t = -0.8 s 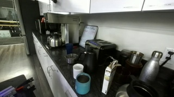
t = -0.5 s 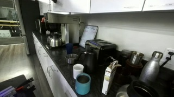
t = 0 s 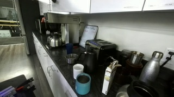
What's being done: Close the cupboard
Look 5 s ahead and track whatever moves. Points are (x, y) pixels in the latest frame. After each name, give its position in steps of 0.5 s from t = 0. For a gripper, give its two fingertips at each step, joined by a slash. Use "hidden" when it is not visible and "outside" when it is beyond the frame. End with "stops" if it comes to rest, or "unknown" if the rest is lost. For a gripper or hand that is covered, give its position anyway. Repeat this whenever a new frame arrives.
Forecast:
black robot gripper: (55, 1)/(45, 0) (54, 1)/(45, 0) (54, 1)/(44, 0) (53, 1)/(44, 0) (53, 1)/(43, 0) (52, 1)/(43, 0) (52, 1)/(42, 0) (53, 2)/(41, 0) (53, 2)/(40, 0) (53, 2)/(39, 0) (53, 2)/(38, 0)

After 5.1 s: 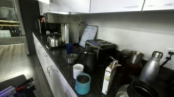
white cupboard door: (70, 6) (71, 6) (72, 6) (73, 6) (74, 6) (75, 6) (76, 6) (78, 6) (79, 6) stops
black robot gripper: (53, 2)/(38, 0) (54, 3)/(38, 0) (54, 3)/(38, 0) (56, 3)/(38, 0) (58, 4)/(39, 0) (60, 5)/(41, 1) (63, 8)/(42, 3) (66, 7)/(45, 4) (68, 7)/(48, 5) (68, 7)/(49, 5) (64, 5)/(43, 3)

